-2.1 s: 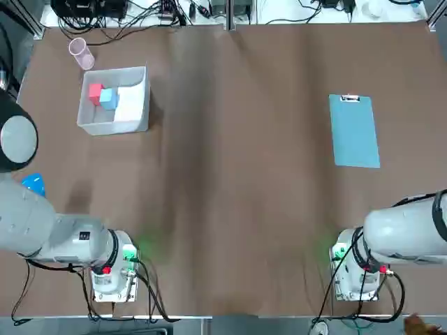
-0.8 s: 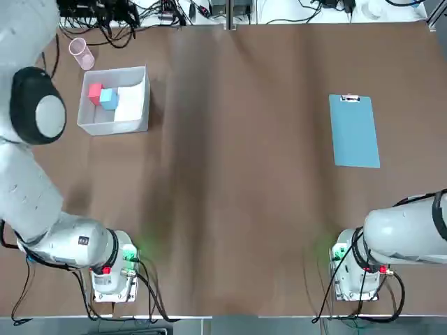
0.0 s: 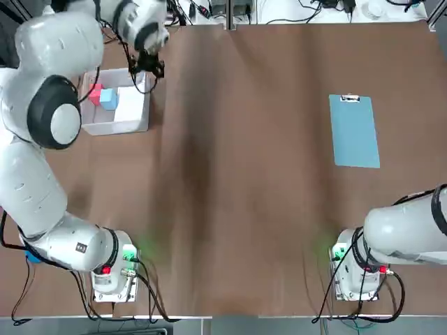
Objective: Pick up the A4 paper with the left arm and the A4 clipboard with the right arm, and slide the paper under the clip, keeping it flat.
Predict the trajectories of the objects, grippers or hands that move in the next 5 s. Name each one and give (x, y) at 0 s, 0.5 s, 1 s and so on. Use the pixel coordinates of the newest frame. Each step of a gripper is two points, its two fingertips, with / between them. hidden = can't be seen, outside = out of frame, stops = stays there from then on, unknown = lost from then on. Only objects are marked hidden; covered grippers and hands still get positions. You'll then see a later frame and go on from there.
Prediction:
white A4 paper: (131, 101) (131, 101) (131, 101) (131, 101) (131, 100) (130, 89) (126, 70) (129, 63) (138, 64) (149, 68) (151, 68)
left gripper: (156, 84)/(137, 83) (153, 98)/(137, 94) (151, 101)/(139, 96) (146, 99)/(141, 96) (141, 93)/(140, 92) (134, 73)/(132, 72) (126, 45)/(124, 44) (128, 35)/(126, 35) (135, 37)/(133, 37) (145, 43)/(142, 42) (146, 43)/(144, 43)
right gripper: (406, 12)/(395, 0) (388, 45)/(372, 25) (367, 81)/(358, 62) (357, 98)/(351, 79) (353, 103)/(348, 86) (350, 104)/(347, 87) (349, 105)/(347, 89) (349, 105)/(346, 91) (350, 105)/(346, 93) (350, 103)/(343, 97) (347, 100)/(342, 98)

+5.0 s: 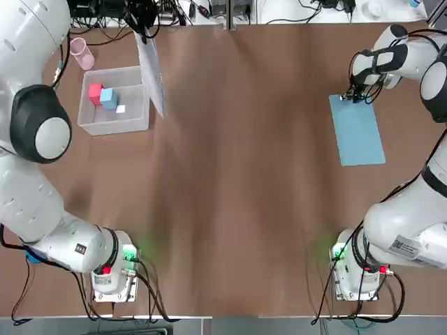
white A4 paper: (151, 68) (150, 67) (150, 62) (151, 51) (152, 45) (153, 47) (155, 50) (158, 49) (160, 48) (165, 45) (170, 39)
blue clipboard: (357, 130) (362, 120) (353, 107) (323, 100) (280, 105) (247, 115) (226, 124) (220, 130) (220, 134) stops
left gripper: (146, 43)/(144, 43) (146, 43)/(144, 42) (143, 36)/(141, 35) (147, 28)/(145, 27) (150, 25)/(148, 25) (151, 28)/(149, 28) (153, 30)/(151, 30) (156, 30)/(154, 30) (158, 28)/(156, 28) (163, 24)/(160, 24) (167, 19)/(165, 19)
right gripper: (347, 100)/(342, 98) (347, 99)/(343, 96) (338, 83)/(334, 81) (310, 74)/(306, 71) (269, 78)/(264, 75) (237, 85)/(233, 83) (218, 92)/(214, 90) (214, 98)/(211, 96) stops

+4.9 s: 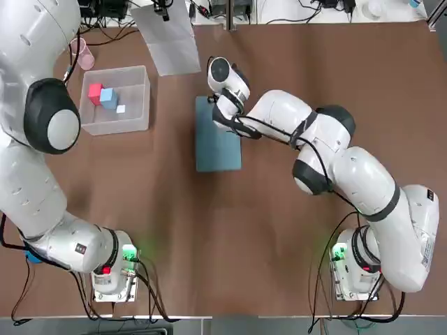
white A4 paper: (170, 39) (170, 38) (184, 27) (198, 47) (212, 68) (214, 68) (217, 77) (218, 91) (219, 103) (219, 106) (219, 110)
left gripper: (167, 20)/(165, 20) (168, 17)/(166, 17) (182, 7)/(180, 7) (198, 30)/(197, 30) (214, 54)/(213, 52) (218, 55)/(217, 54) (222, 74)/(221, 72) (224, 97)/(223, 95) (225, 110)/(224, 107) (224, 111)/(223, 109) (223, 113)/(222, 111)
right gripper: (212, 100)/(208, 98) (213, 100)/(209, 96) (238, 64)/(234, 53) (292, 47)/(279, 37) (346, 31)/(324, 21) (387, 20)/(361, 15) (398, 13)/(371, 10) (402, 12)/(375, 11) (403, 11)/(375, 12) (405, 11)/(377, 12) (407, 11)/(379, 12)

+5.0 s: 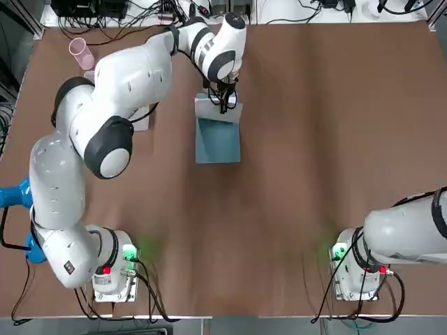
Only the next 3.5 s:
white A4 paper: (219, 110) (217, 107) (217, 107) (217, 126) (218, 133) stops
left gripper: (223, 113)/(222, 111) (223, 106)/(222, 104) (221, 107)/(221, 103) (219, 104)/(219, 96) (202, 74)/(200, 67) (163, 50)/(158, 41) outside outside

